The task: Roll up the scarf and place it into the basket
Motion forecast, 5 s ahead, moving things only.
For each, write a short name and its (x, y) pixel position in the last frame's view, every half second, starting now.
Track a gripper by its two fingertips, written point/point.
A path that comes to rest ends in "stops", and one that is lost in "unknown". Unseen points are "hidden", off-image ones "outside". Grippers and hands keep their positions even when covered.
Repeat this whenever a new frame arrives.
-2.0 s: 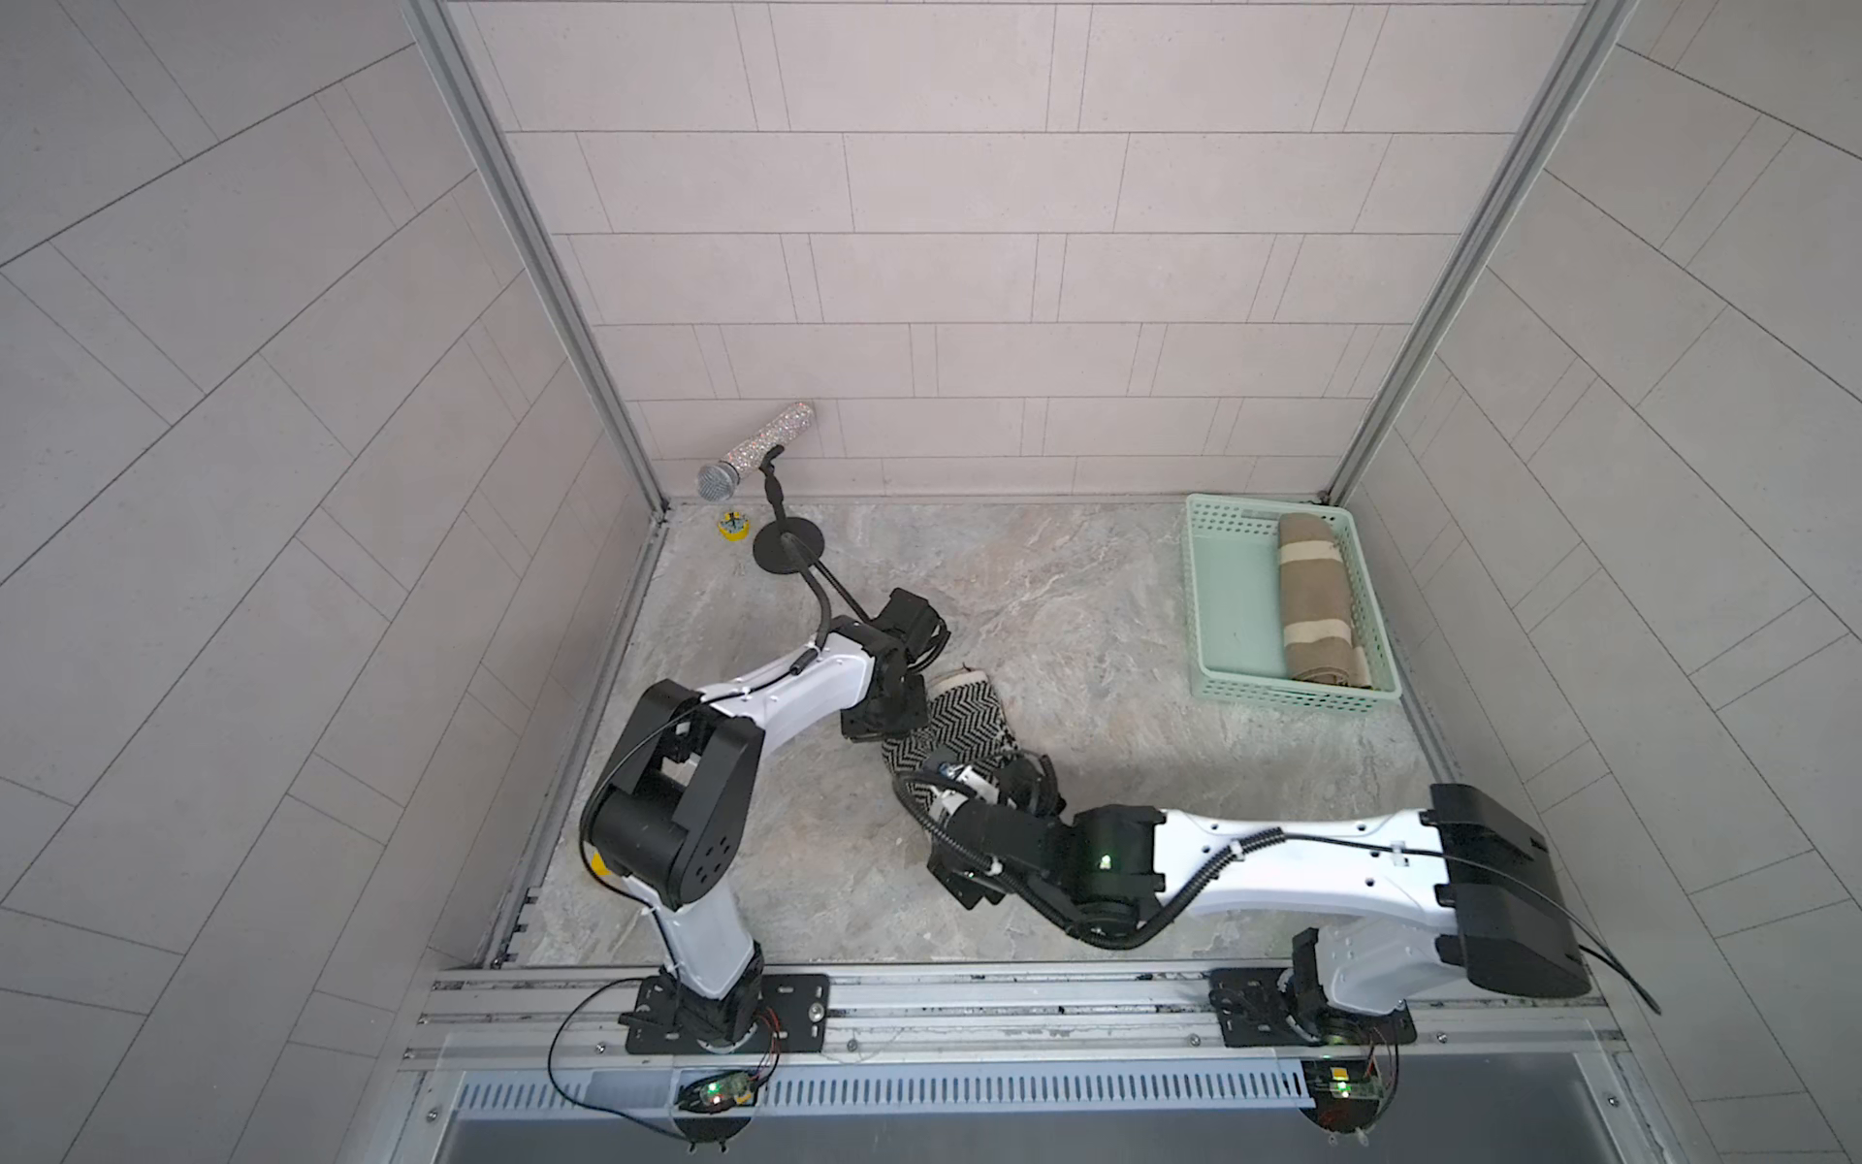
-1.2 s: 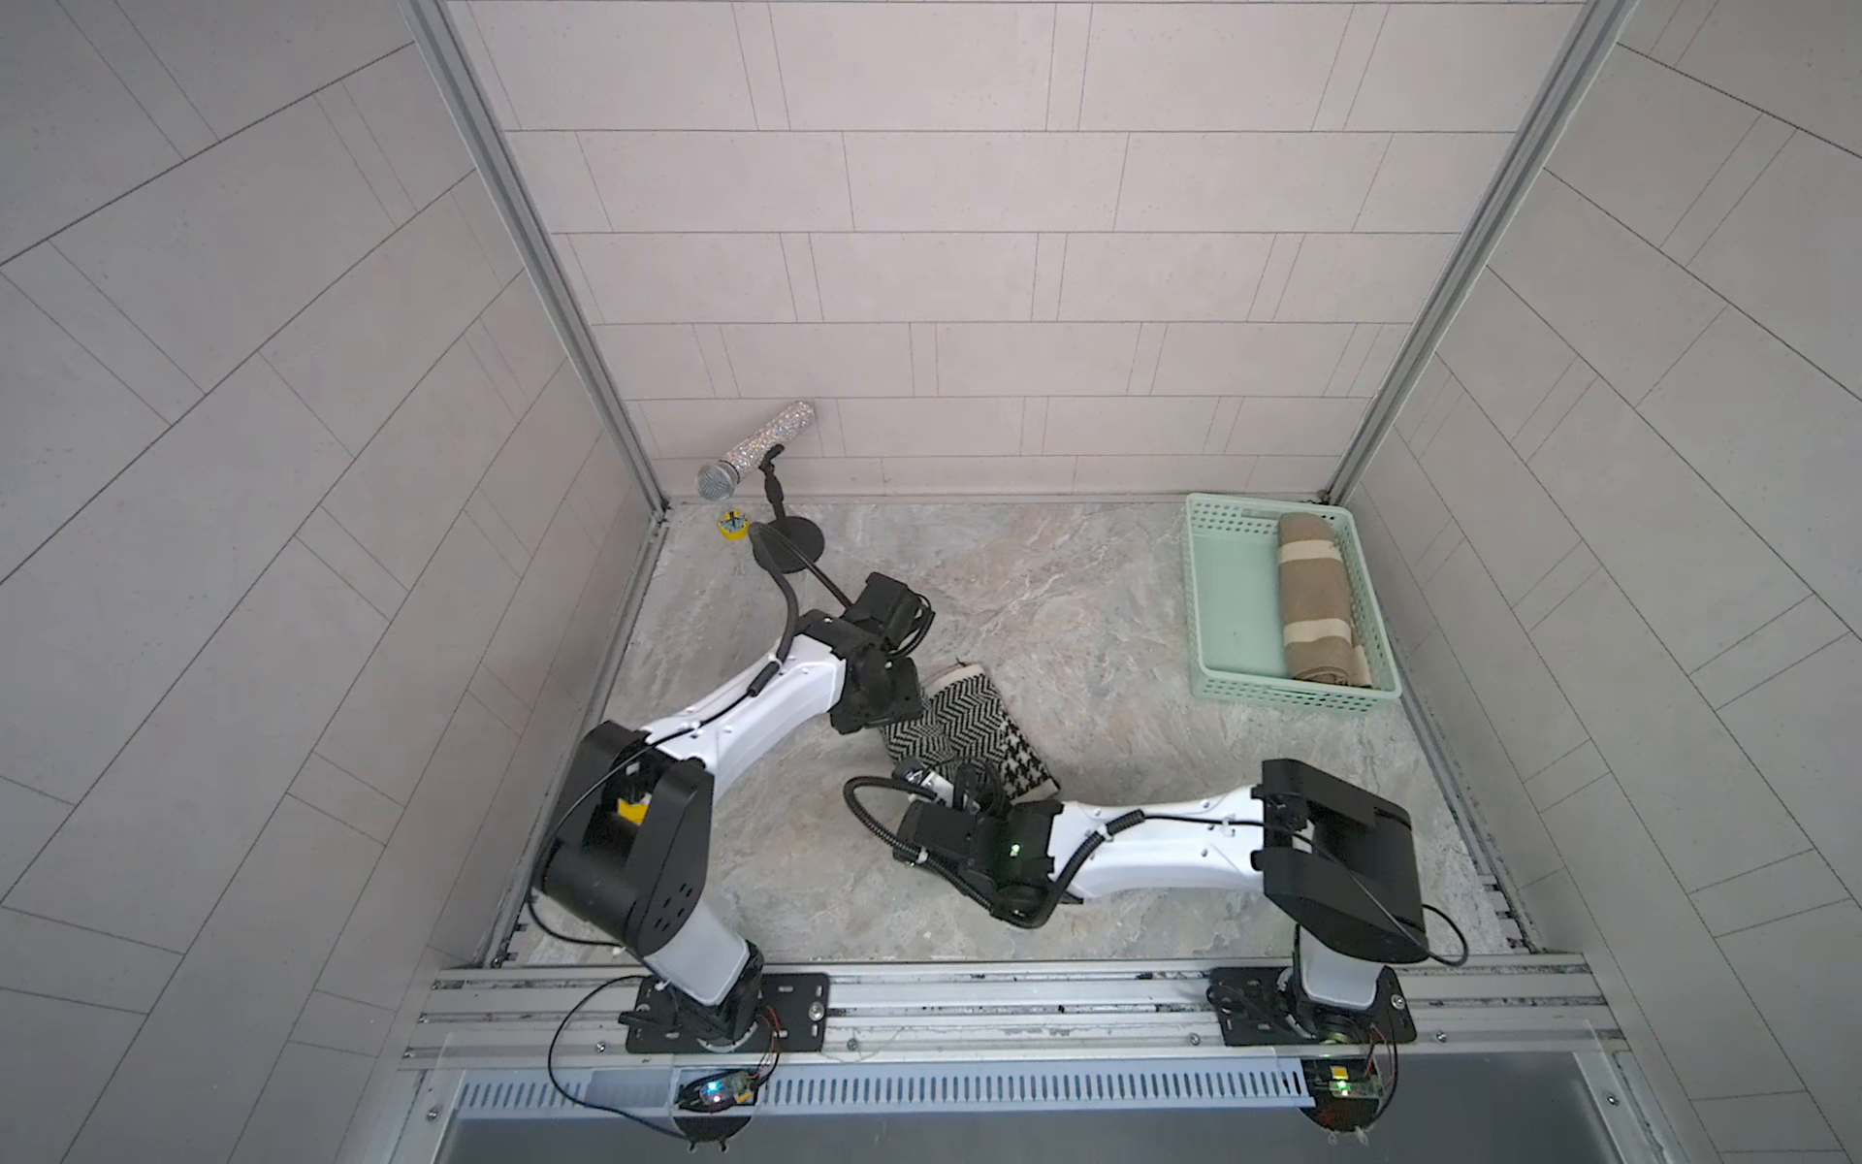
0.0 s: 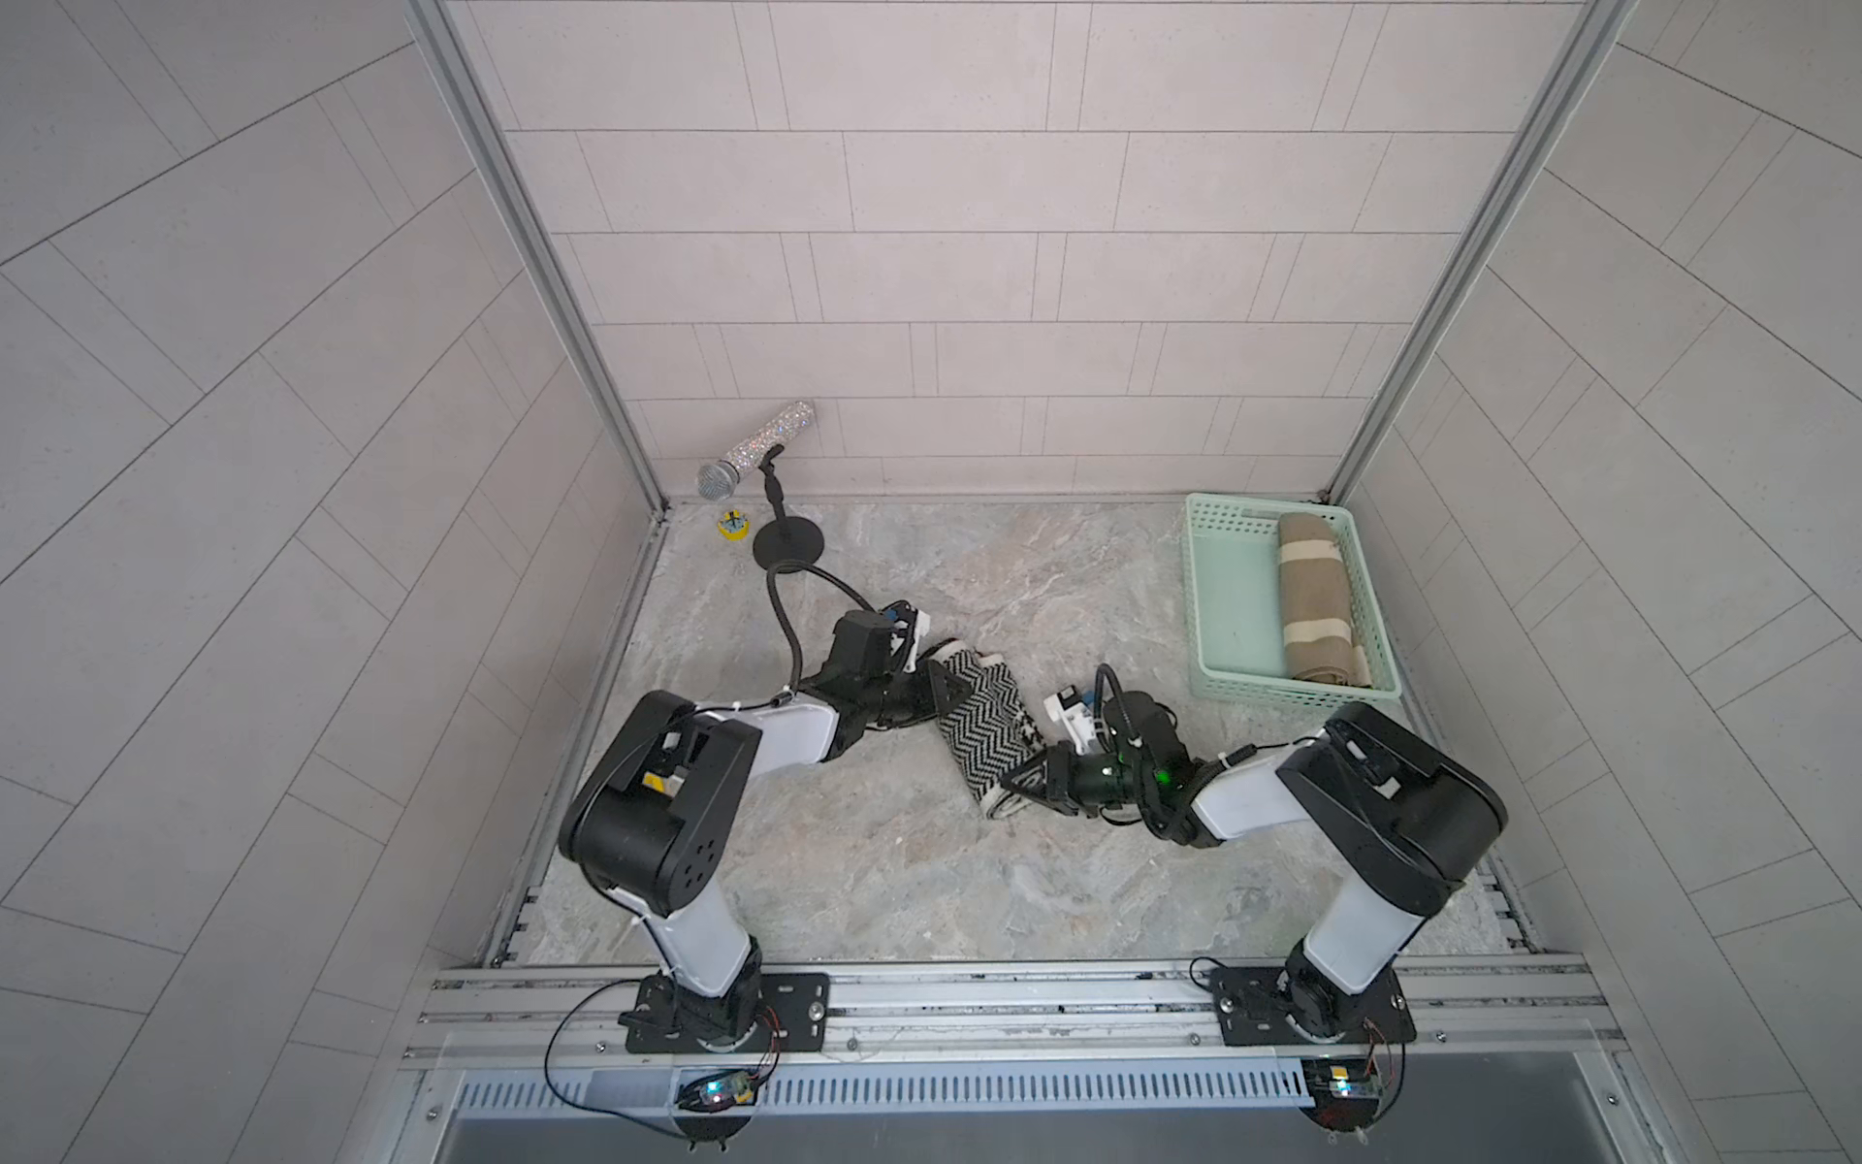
black-and-white patterned scarf: (989, 727) (995, 730) (998, 730) (1001, 733) (1008, 726) (1013, 722) (1021, 725) (1021, 727) (1019, 702) (1014, 639) (1083, 601)
left gripper: (963, 701)/(957, 672) (966, 698)/(960, 672) (969, 698)/(963, 672) (978, 695)/(972, 669) (953, 687)/(955, 660) (976, 727)/(984, 698) (993, 725)/(999, 698) (996, 725)/(1002, 698) (981, 714)/(981, 684) (939, 688)/(925, 649) (915, 684)/(895, 641)
right gripper: (1001, 783)/(1027, 760) (1039, 768)/(1042, 736) (978, 748)/(1010, 739) (983, 754)/(1015, 748) (990, 743)/(1009, 716) (993, 788)/(1008, 756) (1009, 764)/(1028, 732) (1031, 715)/(1053, 683) (1024, 690)/(1043, 663) (1018, 634)/(1034, 620) (1088, 601)/(1101, 586)

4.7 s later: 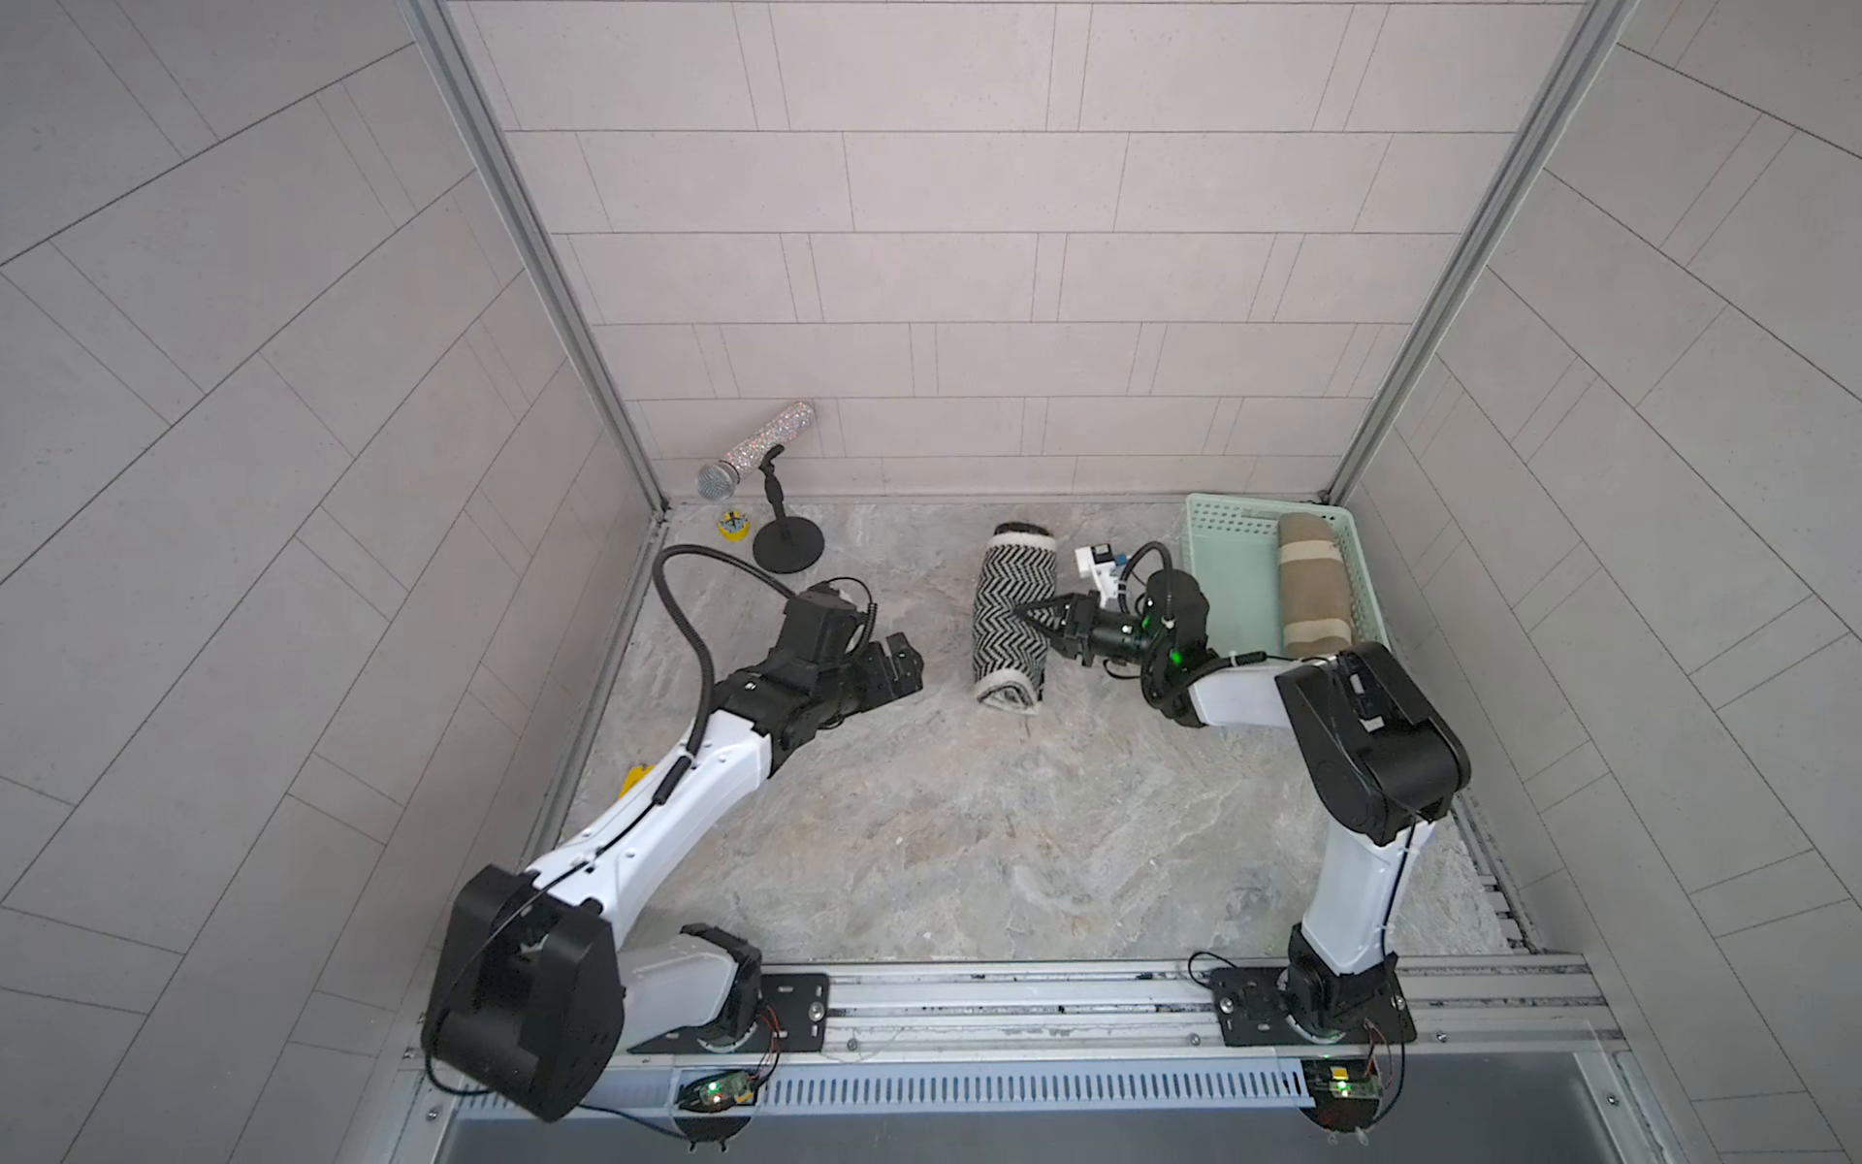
black-and-white patterned scarf: (1012, 614) (1130, 592) (1248, 569) (1230, 586) (1201, 598) stops
left gripper: (922, 678)/(902, 634) (910, 687)/(890, 645) (899, 697)/(878, 656) (896, 701)/(876, 658) (896, 701)/(876, 658) (896, 701)/(876, 659) (896, 701)/(875, 660) (894, 698)/(873, 656) (892, 694)/(871, 651) (875, 695)/(852, 650) (836, 702)/(806, 653)
right gripper: (1015, 611)/(1030, 602) (1136, 594)/(1148, 575) (1256, 577)/(1265, 547) (1232, 586)/(1247, 561) (1199, 597)/(1219, 574) (1198, 611)/(1215, 583) (1206, 621)/(1218, 590) (1215, 615)/(1230, 584) (1223, 609)/(1241, 579) (1232, 628)/(1255, 605) (1241, 685)/(1271, 678)

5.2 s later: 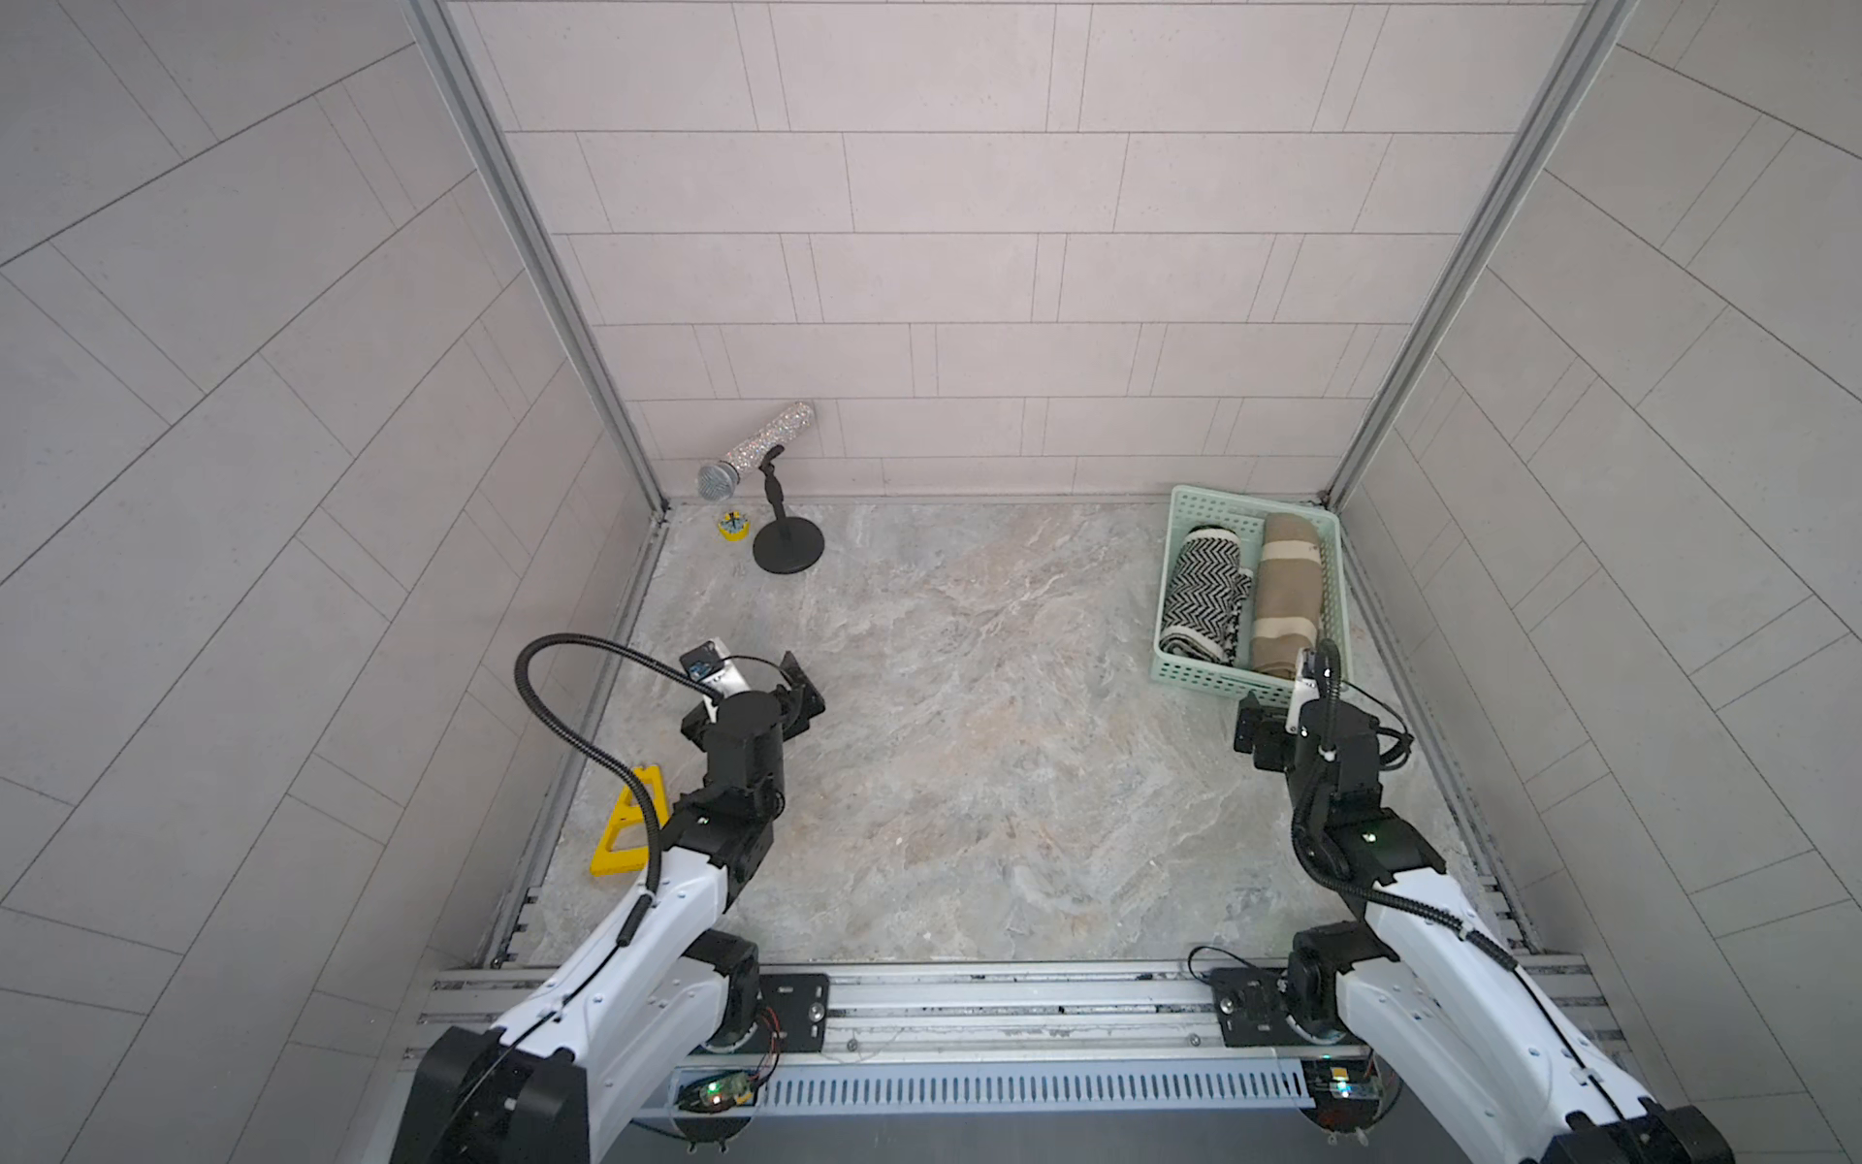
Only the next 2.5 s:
right gripper: (1245, 707)/(1277, 707) (1243, 693)/(1275, 695) (1229, 680)/(1263, 685) (1217, 672)/(1252, 678) (1208, 666)/(1244, 672) (1199, 661)/(1237, 666)

